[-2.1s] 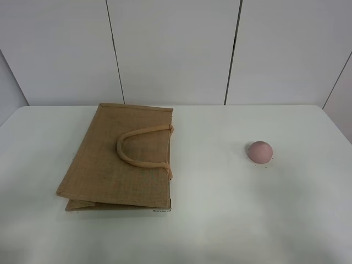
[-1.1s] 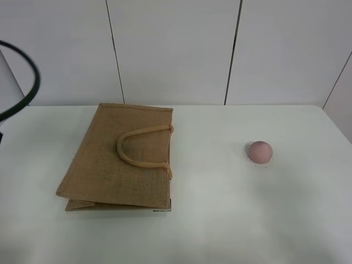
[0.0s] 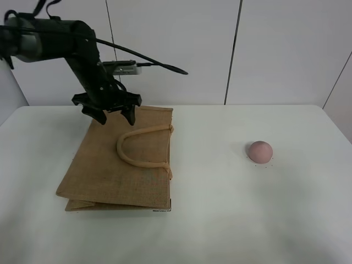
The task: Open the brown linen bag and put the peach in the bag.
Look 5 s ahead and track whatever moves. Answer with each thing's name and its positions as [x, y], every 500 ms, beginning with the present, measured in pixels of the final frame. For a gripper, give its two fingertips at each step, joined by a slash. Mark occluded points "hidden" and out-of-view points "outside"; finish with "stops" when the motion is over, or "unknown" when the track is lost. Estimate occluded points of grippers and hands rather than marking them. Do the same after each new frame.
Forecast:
brown linen bag: [122, 159] [122, 159] [122, 159] [122, 161] [121, 160] [123, 155] [129, 146] [134, 139] stops
left gripper: [103, 124]/[133, 125] [103, 133]/[130, 136] [105, 145]/[131, 147] [108, 153]/[132, 155] [118, 148]/[123, 149] [109, 89]/[115, 90] [100, 43]/[107, 45] [93, 30]/[101, 31] stops
right gripper: outside outside outside outside outside outside outside outside [268, 136]/[304, 136] [251, 145]/[283, 143] [247, 152]/[272, 151]

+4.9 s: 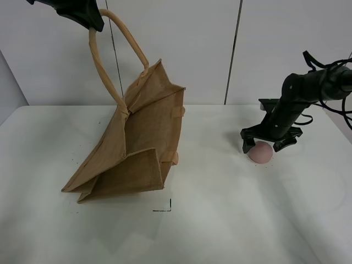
pink peach: [260, 152] [261, 149] [274, 105] [236, 82] [167, 108] [146, 118] [136, 126] [131, 137] [129, 141] stops
right gripper: [245, 153]/[276, 151] [254, 147]/[259, 149] [268, 104]/[271, 106] [228, 80]/[232, 83] [160, 103]/[162, 107] [138, 118]/[140, 122] [128, 127]/[129, 133] [137, 121]/[139, 135] [171, 121]/[182, 132] [221, 118]/[252, 112] [256, 118]/[289, 116]

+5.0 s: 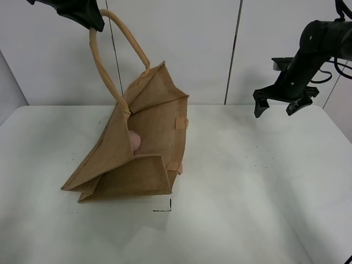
brown linen bag: [136, 142] [136, 142] [136, 142] [136, 142] [137, 142] [138, 144] [140, 156] [139, 159] stops
left gripper: [94, 30]/[102, 31] [94, 30]/[102, 31] [94, 30]/[102, 31] [94, 30]/[102, 31] [94, 30]/[102, 32] [98, 37]/[105, 39] [122, 92]/[128, 93] [130, 119]/[139, 120] [118, 118]/[141, 120] [72, 114]/[99, 113] [43, 110]/[74, 108]
right gripper: [256, 118]/[289, 116] [267, 132]/[302, 129] [307, 179]/[348, 174] [340, 221]/[351, 219] outside outside outside outside outside outside outside

